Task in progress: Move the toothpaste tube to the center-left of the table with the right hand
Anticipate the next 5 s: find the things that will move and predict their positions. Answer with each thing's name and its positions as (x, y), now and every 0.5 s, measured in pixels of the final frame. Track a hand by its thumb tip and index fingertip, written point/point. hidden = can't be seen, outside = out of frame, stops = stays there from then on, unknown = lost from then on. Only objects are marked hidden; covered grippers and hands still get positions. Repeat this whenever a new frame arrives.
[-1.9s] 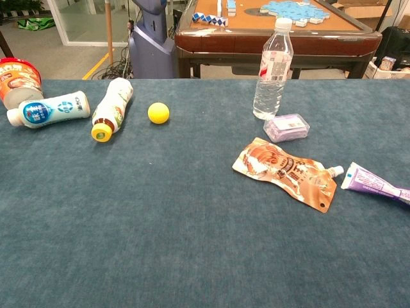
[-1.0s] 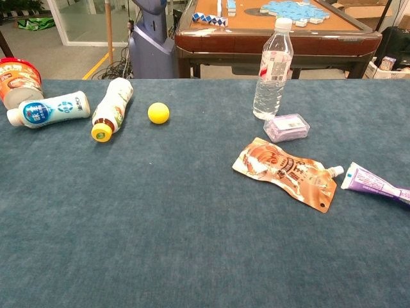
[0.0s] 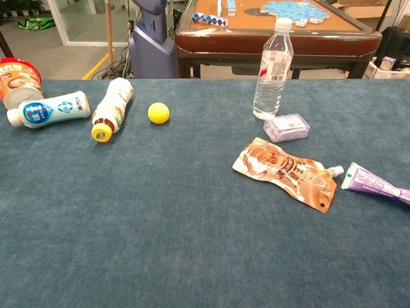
purple toothpaste tube: (388, 189) (383, 189) (373, 184) (357, 178) (354, 176) (354, 176) (356, 176) stops
right robot hand: outside outside (409, 212)/(368, 146) (354, 197)/(320, 129) (373, 178)/(339, 109) (375, 185)/(336, 126) (384, 197)/(341, 141) (390, 198)/(354, 151) (377, 184)/(356, 155) (363, 185)/(346, 162) (356, 186)/(345, 168)

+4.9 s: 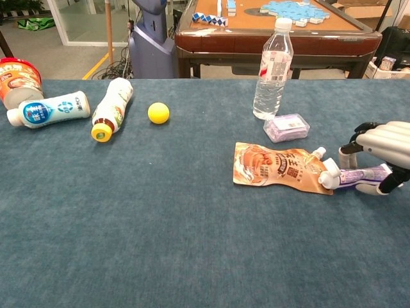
purple toothpaste tube: (358, 176) (359, 175) (356, 163) (329, 140) (266, 130) (227, 138) (216, 145) (206, 151) (204, 144) (202, 132) (199, 123)
left robot hand: outside outside outside outside (34, 120)/(91, 77) (81, 137)/(142, 104) (98, 152)/(158, 121) (107, 166)/(167, 136) (90, 171)/(151, 140) (81, 159)/(136, 125) (55, 125)/(96, 86)
right robot hand: (357, 187)/(344, 169) (355, 182)/(347, 166) (352, 169)/(345, 152) (325, 147)/(310, 128) (265, 136)/(249, 119) (227, 144)/(213, 128) (215, 152)/(201, 134) (205, 156)/(192, 139) (205, 150)/(192, 132) (203, 137)/(192, 117) (200, 128)/(192, 107)

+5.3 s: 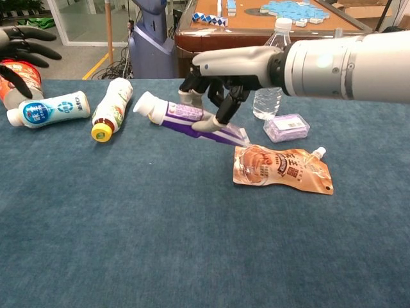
purple toothpaste tube: (190, 120) (151, 144) (115, 149) (82, 144) (70, 139) (67, 136) (67, 136) (81, 141) (142, 164) (150, 193) (147, 198)
left robot hand: (31, 97)/(60, 58) (10, 50)/(43, 45) (7, 8)/(74, 46) (36, 0)/(97, 53) (44, 0)/(106, 54) (46, 0)/(110, 56) (44, 0)/(111, 55) (37, 0)/(104, 54) (4, 1)/(69, 51) (3, 13)/(61, 56) (9, 46)/(33, 55)
right robot hand: (193, 126)/(186, 104) (152, 151)/(150, 127) (114, 154)/(119, 131) (79, 150)/(88, 126) (66, 145)/(77, 122) (64, 141)/(75, 119) (63, 141)/(75, 119) (77, 146)/(86, 124) (140, 168)/(136, 147) (161, 187)/(138, 159) (233, 124)/(205, 82)

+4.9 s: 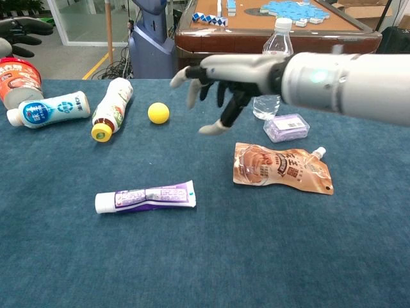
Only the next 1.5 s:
right robot hand: (200, 131)/(172, 86) (331, 105)/(307, 71) outside outside

